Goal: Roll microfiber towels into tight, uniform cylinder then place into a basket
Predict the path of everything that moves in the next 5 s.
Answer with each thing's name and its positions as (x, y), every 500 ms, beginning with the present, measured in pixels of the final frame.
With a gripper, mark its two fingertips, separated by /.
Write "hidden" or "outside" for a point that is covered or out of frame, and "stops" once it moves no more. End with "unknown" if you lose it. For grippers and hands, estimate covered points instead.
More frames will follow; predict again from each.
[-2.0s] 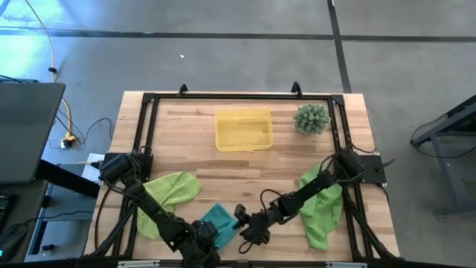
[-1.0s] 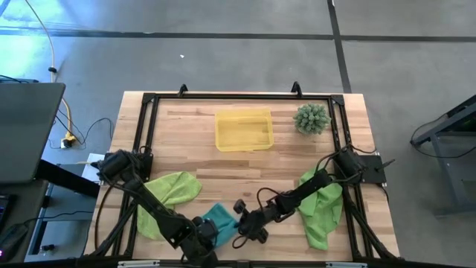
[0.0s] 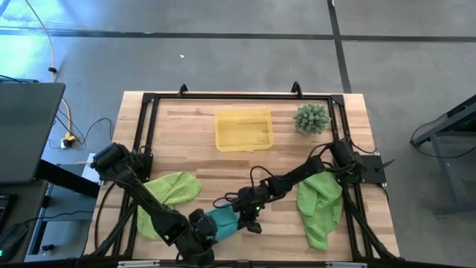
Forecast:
robot's left gripper: (216, 236)/(218, 242) (217, 233)/(219, 242) (214, 238)/(215, 241) (211, 243)/(211, 244) (211, 243)/(211, 244) (211, 244)/(212, 246) (212, 245)/(212, 246) (211, 244)/(212, 247) (212, 247)/(212, 253) (212, 252)/(212, 259) (224, 236)/(224, 243)

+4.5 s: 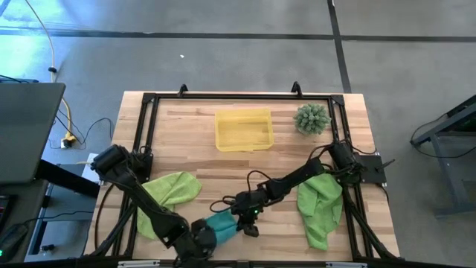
robot's left gripper: (212, 252)/(212, 259) (224, 236)/(224, 243) (216, 242)/(217, 247) (214, 245)/(215, 248) (213, 245)/(214, 248) (213, 245)/(214, 248) (213, 245)/(214, 248) (213, 245)/(214, 248) (213, 245)/(214, 248) (213, 245)/(214, 248) (213, 250)/(214, 253)
robot's right gripper: (238, 229)/(238, 229) (237, 227)/(237, 227) (236, 227)/(236, 227) (237, 229)/(235, 224) (242, 231)/(238, 227) (245, 239)/(242, 235) (243, 244)/(239, 239) (240, 240)/(235, 232) (237, 237)/(232, 230) (234, 231)/(229, 224) (233, 226)/(230, 221)

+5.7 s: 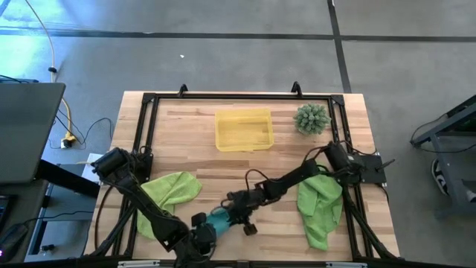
robot's left gripper: (217, 241)/(217, 245) (211, 225)/(212, 233) (207, 232)/(209, 240) (207, 232)/(209, 239) (207, 232)/(209, 239) (207, 231)/(210, 239) (207, 231)/(210, 238) (208, 230)/(210, 238) (208, 230)/(211, 238) (210, 236)/(212, 245) (217, 227)/(218, 236)
robot's right gripper: (232, 226)/(232, 226) (232, 226)/(232, 226) (232, 226)/(230, 223) (239, 228)/(236, 225) (234, 230)/(228, 224) (232, 223)/(227, 217) (238, 220)/(234, 215) (231, 224)/(227, 217) (231, 223)/(228, 217) (231, 219)/(231, 218) (234, 220)/(234, 219)

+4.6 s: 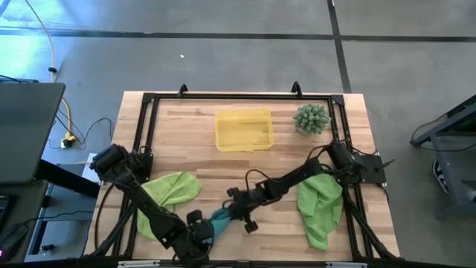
teal microfiber towel: (216, 223) (218, 221) (219, 220) (219, 219) (219, 218) (219, 217) (219, 215) (219, 214) stops
robot's left gripper: (211, 237)/(213, 245) (217, 226)/(218, 234) (213, 224)/(215, 232) (211, 224)/(214, 231) (211, 224)/(214, 231) (212, 224)/(215, 231) (216, 224)/(218, 232) (215, 218)/(218, 226) stops
robot's right gripper: (231, 220)/(231, 220) (234, 218)/(234, 218) (234, 218)/(233, 215) (238, 223)/(234, 217) (230, 222)/(225, 215) (231, 217)/(227, 209) (234, 213)/(231, 206) (234, 213)/(232, 207) (226, 222)/(222, 215) (225, 224)/(219, 214) (223, 218)/(219, 210)

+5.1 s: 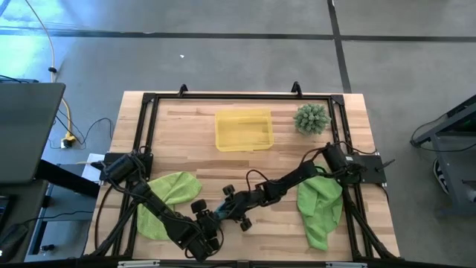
teal microfiber towel: (221, 212) (223, 211) (228, 172) (233, 134) (237, 122) (239, 120) (241, 119) (243, 117) stops
robot's left gripper: (215, 218)/(217, 226) (211, 217)/(213, 225) (210, 215)/(212, 223) (199, 203)/(201, 211) (196, 194)/(199, 201) (196, 193)/(199, 200) (196, 192)/(199, 200) (198, 190)/(201, 197) (199, 188)/(202, 195) (208, 187)/(210, 195) (228, 193)/(228, 201)
robot's right gripper: (224, 217)/(220, 210) (225, 212)/(225, 211) (234, 179)/(233, 179) (239, 133)/(239, 132) (242, 121)/(242, 121) (244, 119)/(244, 118) (245, 122)/(245, 119) (249, 122)/(251, 112) (263, 140)/(264, 131) (298, 181)/(299, 171) (322, 199)/(327, 190)

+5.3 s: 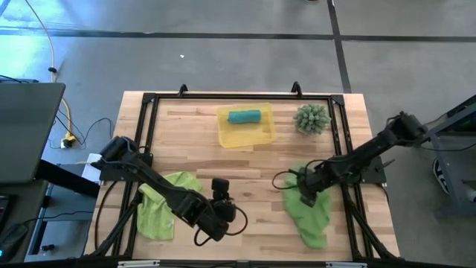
green microfiber towel: (308, 203) (286, 195) (285, 195) (276, 197) (266, 178) stops
robot's left gripper: (234, 200)/(233, 208) (241, 218)/(239, 228) (245, 214)/(246, 224) (247, 217)/(248, 227) stops
robot's right gripper: (305, 195)/(309, 186) (262, 173)/(264, 164) (291, 204)/(287, 194) (277, 207)/(273, 197) (258, 182)/(262, 174) (275, 196)/(272, 185) (284, 188)/(283, 178) (284, 192)/(284, 182) (284, 193)/(285, 183) (284, 197)/(285, 188) (282, 197)/(282, 192)

